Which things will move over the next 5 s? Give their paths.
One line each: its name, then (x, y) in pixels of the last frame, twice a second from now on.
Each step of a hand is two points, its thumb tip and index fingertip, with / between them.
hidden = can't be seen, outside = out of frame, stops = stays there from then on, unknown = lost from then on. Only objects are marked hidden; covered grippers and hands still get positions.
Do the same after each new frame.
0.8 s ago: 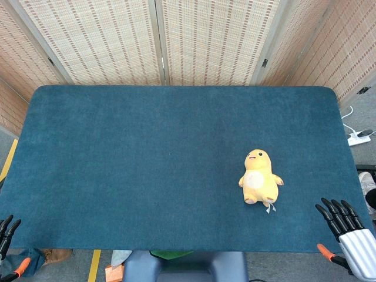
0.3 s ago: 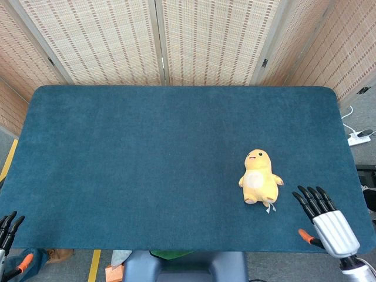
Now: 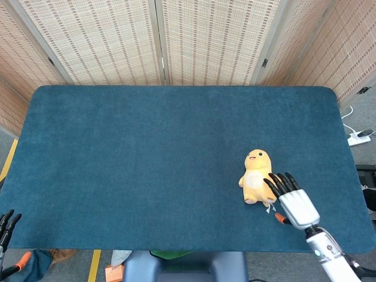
yellow plush dinosaur toy: (260, 179) (259, 179) (202, 190) (170, 194) (154, 194) (150, 195) (149, 196) (149, 196) (140, 200) (111, 205) (79, 209)
left robot hand: (30, 253)/(21, 214) (29, 248)/(19, 209) (27, 246)/(17, 208) (27, 246)/(17, 207) (32, 247)/(23, 209) (76, 245)/(78, 208) (136, 233)/(150, 200) (158, 223)/(176, 193) (153, 222)/(166, 196) (123, 225)/(133, 203) (92, 228)/(102, 204)
right robot hand: (276, 214)/(264, 179) (264, 201)/(256, 176) (217, 213)/(199, 190) (185, 215)/(163, 191) (189, 223)/(168, 195) (266, 228)/(260, 192) (302, 228)/(308, 187) (308, 228)/(317, 187) (306, 232)/(311, 191) (301, 236)/(303, 195) (296, 237)/(295, 197)

